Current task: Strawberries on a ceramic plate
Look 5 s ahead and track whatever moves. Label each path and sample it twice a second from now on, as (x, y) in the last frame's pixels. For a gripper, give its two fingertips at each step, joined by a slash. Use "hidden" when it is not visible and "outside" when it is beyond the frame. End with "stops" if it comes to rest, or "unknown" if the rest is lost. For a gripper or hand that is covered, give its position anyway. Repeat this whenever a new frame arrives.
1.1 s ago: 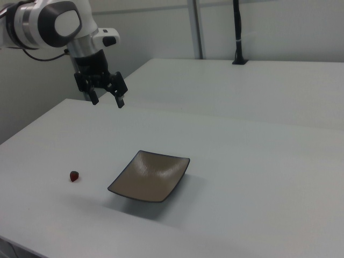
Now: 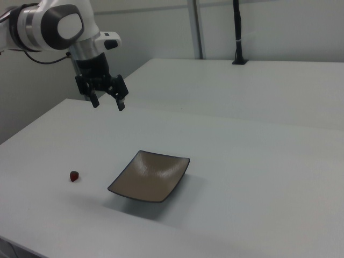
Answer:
small red strawberry: (74, 176) (74, 176) (74, 176) (74, 176) (74, 176) (74, 176) (74, 175) (74, 172) (74, 169) (75, 161) (82, 136)
gripper: (122, 109)/(98, 107) (120, 111)/(97, 109) (108, 117)/(85, 116) (92, 126)/(68, 126) (88, 141)/(65, 143) (83, 158)/(61, 158) (82, 173)/(62, 173) (81, 178)/(66, 178) (78, 178)/(71, 178) (80, 161)/(73, 161) (86, 131)/(79, 130)

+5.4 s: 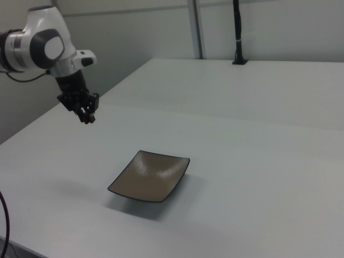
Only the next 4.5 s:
small red strawberry: (87, 118) (112, 120) (130, 127) (139, 144) (147, 160) (148, 173) (147, 180) stops
gripper: (93, 122)/(85, 121) (121, 117)/(113, 116) (139, 129)/(130, 128) (149, 149)/(140, 148) (155, 164)/(147, 163) (153, 173)/(145, 172) (157, 174)/(141, 172) (155, 147)/(133, 143) (138, 117)/(115, 113) (128, 107)/(104, 102)

